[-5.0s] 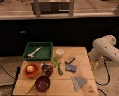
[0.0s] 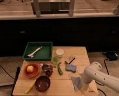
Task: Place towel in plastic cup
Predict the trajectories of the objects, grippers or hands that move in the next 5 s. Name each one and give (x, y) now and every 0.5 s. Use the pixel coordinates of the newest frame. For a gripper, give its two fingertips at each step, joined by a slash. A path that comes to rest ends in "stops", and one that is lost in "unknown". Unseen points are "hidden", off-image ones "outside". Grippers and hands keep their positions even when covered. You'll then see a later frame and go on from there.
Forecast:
robot's right gripper: (85, 90)/(80, 76) (84, 91)/(80, 77) (84, 91)/(80, 77) (85, 92)/(80, 78) (85, 92)/(80, 78) (85, 92)/(79, 78) (84, 93)/(79, 79) (84, 93)/(78, 79) (84, 93)/(78, 79) (84, 93)/(78, 79) (83, 92)/(77, 78)

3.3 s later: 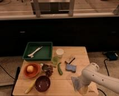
gray-blue folded towel: (78, 83) (78, 83) (78, 83) (78, 83) (77, 83) (77, 81) (76, 78) (75, 75) (75, 72) (74, 69) (74, 65)
robot's right gripper: (84, 93)/(79, 79) (84, 93)/(78, 78) (84, 93)/(78, 79) (83, 92)/(78, 78) (82, 90)/(78, 80) (80, 85)/(80, 84) (82, 82)/(82, 81) (84, 74)/(83, 73) (85, 71)/(84, 70) (84, 67)/(84, 66) (82, 64)/(82, 63)

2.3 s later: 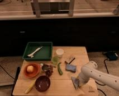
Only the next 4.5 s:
gray-blue folded towel: (77, 82) (76, 79) (76, 76) (75, 73) (75, 70) (74, 67) (73, 64) (73, 60) (72, 57) (72, 55)
robot's right gripper: (80, 86)/(79, 82) (81, 84)/(80, 84) (84, 77)/(83, 76) (85, 71)/(84, 71) (84, 68)/(84, 67) (82, 64)/(82, 64) (80, 62)/(80, 61) (78, 59)/(77, 59) (76, 57)/(75, 56) (74, 55)/(73, 55)

